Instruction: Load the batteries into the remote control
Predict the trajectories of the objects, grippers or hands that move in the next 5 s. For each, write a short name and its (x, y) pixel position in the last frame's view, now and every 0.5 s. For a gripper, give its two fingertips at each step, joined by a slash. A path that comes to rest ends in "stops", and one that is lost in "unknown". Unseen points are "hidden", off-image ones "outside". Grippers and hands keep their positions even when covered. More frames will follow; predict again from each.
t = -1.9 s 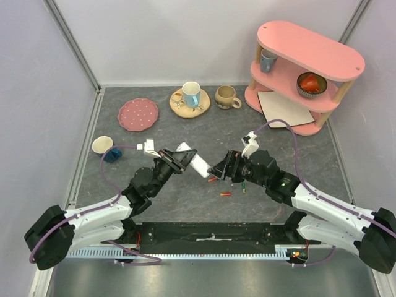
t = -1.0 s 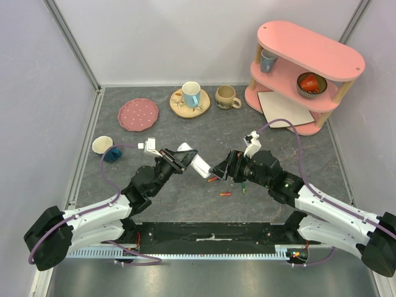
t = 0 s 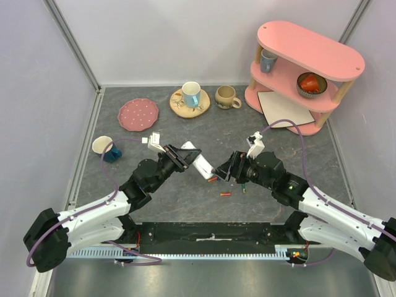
white remote control: (198, 160) (199, 161) (199, 161) (199, 162) (199, 162) (200, 163) (201, 163) (201, 164) (201, 164) (198, 166) (194, 168)

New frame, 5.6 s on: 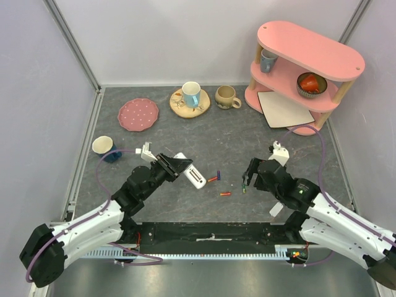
white remote control: (190, 171) (190, 173) (189, 176) (190, 179) (190, 181) (189, 182) (187, 183) (187, 183) (187, 183) (186, 183) (183, 181)
white battery cover: (277, 210) (277, 210) (277, 210) (276, 210) (274, 209) (262, 193) (251, 179) stops
robot's left gripper: (190, 161)/(191, 160) (188, 168)/(190, 167) (188, 168)/(190, 167) (190, 170)/(191, 169) (190, 173)/(192, 171) (189, 173)/(190, 172) (188, 174)/(189, 173) (187, 175)/(189, 173) (187, 175)/(189, 173) (185, 174)/(187, 172) (182, 171)/(184, 170)
robot's right gripper: (244, 175)/(262, 179) (262, 185)/(281, 193) (266, 187)/(284, 197) (262, 194)/(277, 208) (260, 195)/(276, 208) (250, 184)/(267, 192) (235, 163)/(251, 171) (246, 172)/(262, 181) (254, 175)/(266, 182) (248, 166)/(262, 174) (232, 157)/(249, 157)

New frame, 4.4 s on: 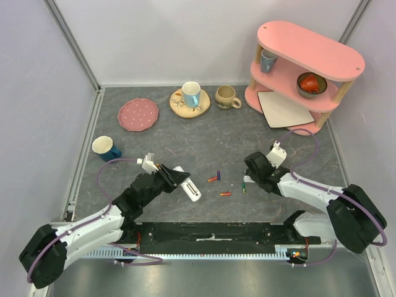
blue and purple battery: (218, 176) (218, 176) (218, 176) (218, 176) hidden (222, 176) (226, 175) (233, 171) hidden (230, 171) hidden
robot's left gripper: (187, 175)/(188, 173) (182, 171)/(184, 170) (186, 171)/(186, 171) (190, 179)/(190, 180) (189, 180)/(189, 181) (189, 180)/(189, 181) (191, 181)/(192, 181) stops
robot's right gripper: (249, 169)/(262, 177) (235, 153)/(252, 155) (227, 167)/(243, 163) (217, 174)/(227, 171) (216, 172)/(222, 170) (220, 171)/(222, 171) (223, 170)/(223, 170) (232, 164)/(233, 164) (233, 167)/(233, 167) (228, 167)/(235, 165) (230, 174)/(236, 172)

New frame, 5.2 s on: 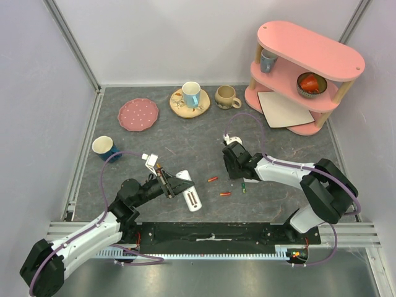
white remote control: (189, 191) (189, 190) (189, 189) (200, 176) (205, 175) stops
blue and purple battery: hidden hidden hidden (228, 155) (217, 171) (209, 182) (208, 181) stops
robot's left gripper: (193, 181)/(193, 182) (192, 181)/(193, 182) (193, 180)/(194, 180) (203, 167)/(204, 166) (207, 169)/(208, 168) stops
robot's right gripper: (230, 174)/(235, 173) (231, 175)/(234, 174) (233, 174)/(233, 174) (230, 158)/(230, 158) (219, 181)/(219, 181) (215, 187)/(215, 187) (211, 184)/(211, 184) (212, 185)/(212, 185) (211, 187)/(211, 187) (209, 185)/(209, 185) (208, 185)/(208, 185)

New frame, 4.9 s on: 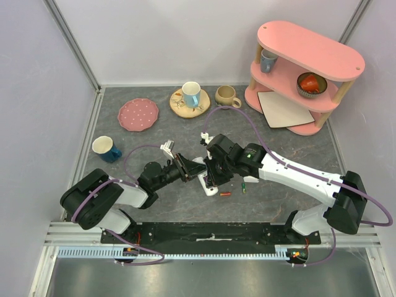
robot's right gripper: (208, 185)/(208, 185) (208, 187)/(208, 187) (207, 189)/(207, 189) (205, 188)/(207, 188) (203, 188)/(207, 187) (200, 186)/(206, 185) (200, 185)/(206, 183) (203, 185)/(210, 183) (206, 178)/(215, 174) (211, 169)/(223, 166) (206, 176)/(214, 173)

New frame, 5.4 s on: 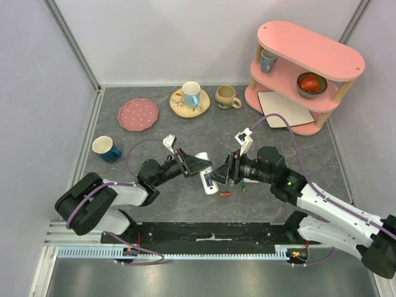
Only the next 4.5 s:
white remote control: (207, 173) (207, 173) (207, 173) (207, 173) (207, 173) (206, 173) (206, 173) (202, 174) (188, 178) (185, 182)
blue and purple battery: (207, 179) (207, 179) (207, 179) (207, 179) (207, 179) (206, 179) (206, 179) (202, 181) (189, 186) (186, 190)
robot's left gripper: (211, 163)/(212, 162) (212, 163)/(212, 162) (212, 162)/(212, 162) (212, 162)/(212, 162) (211, 162)/(211, 161) (211, 162)/(211, 161) (212, 163)/(212, 162) (207, 163)/(207, 162) (191, 167)/(191, 167) (189, 172)/(189, 173)
robot's right gripper: (206, 177)/(213, 173) (207, 181)/(214, 177) (207, 183)/(214, 180) (207, 181)/(213, 179) (206, 180)/(210, 179) (206, 180)/(208, 180) (204, 182)/(212, 181) (216, 168)/(227, 163) (223, 181)/(236, 176) (213, 182)/(227, 176)

